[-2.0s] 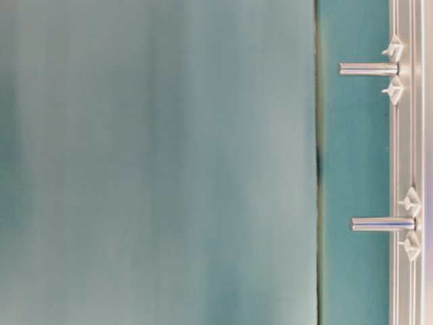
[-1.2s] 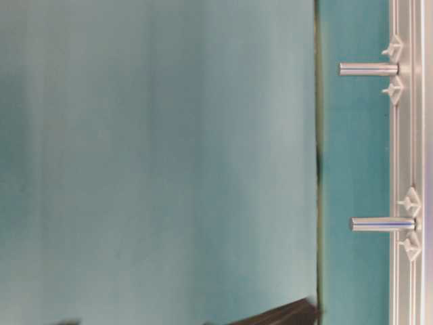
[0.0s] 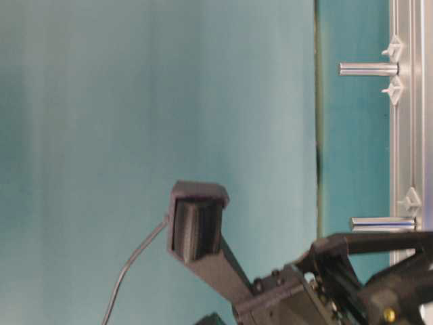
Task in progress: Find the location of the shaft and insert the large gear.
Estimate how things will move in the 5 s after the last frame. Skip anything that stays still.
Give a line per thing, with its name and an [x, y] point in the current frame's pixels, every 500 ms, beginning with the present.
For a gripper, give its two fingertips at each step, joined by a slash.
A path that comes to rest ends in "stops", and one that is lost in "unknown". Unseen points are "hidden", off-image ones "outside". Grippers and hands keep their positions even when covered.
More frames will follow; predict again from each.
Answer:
large blue gear: hidden hidden hidden [432, 211] [367, 172] [296, 111] [304, 78] [286, 69] [334, 67] [342, 64] [339, 66]
black robot gripper: [432, 263]/[432, 240] [432, 257]/[432, 237] [432, 247]/[432, 230] [432, 236]/[432, 223] [363, 181]/[358, 176] [289, 112]/[282, 110] [300, 77]/[291, 76] [280, 67]/[272, 67] [328, 64]/[318, 65] [338, 59]/[328, 60] [336, 61]/[325, 62]

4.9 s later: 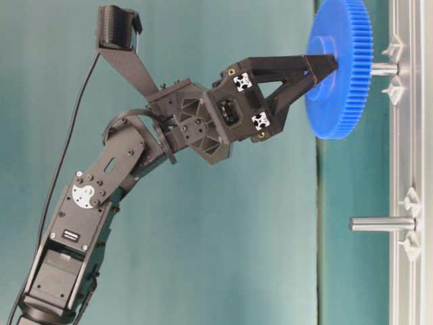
large blue gear: [339, 66] [339, 65] [339, 65] [367, 67] [384, 68] stops
black robot gripper: [336, 62]/[325, 62] [336, 60]/[325, 62] [334, 59]/[324, 60] [303, 51]/[293, 54] [267, 66]/[257, 69] [223, 117]/[213, 117] [180, 169]/[170, 165] [163, 207]/[154, 202] [164, 237]/[157, 232] [165, 267]/[159, 262] [167, 285]/[164, 275]

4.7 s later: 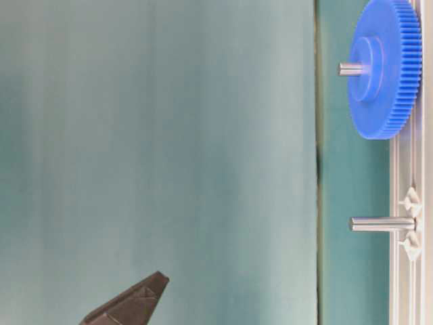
black robot gripper: [166, 278]/[160, 274] [167, 289]/[167, 276] [169, 299]/[174, 279] [171, 301]/[177, 279] [175, 300]/[180, 279] [176, 300]/[182, 279] [177, 300]/[182, 279] [177, 300]/[182, 279] [179, 300]/[184, 279] [182, 299]/[187, 278] [185, 301]/[189, 279]

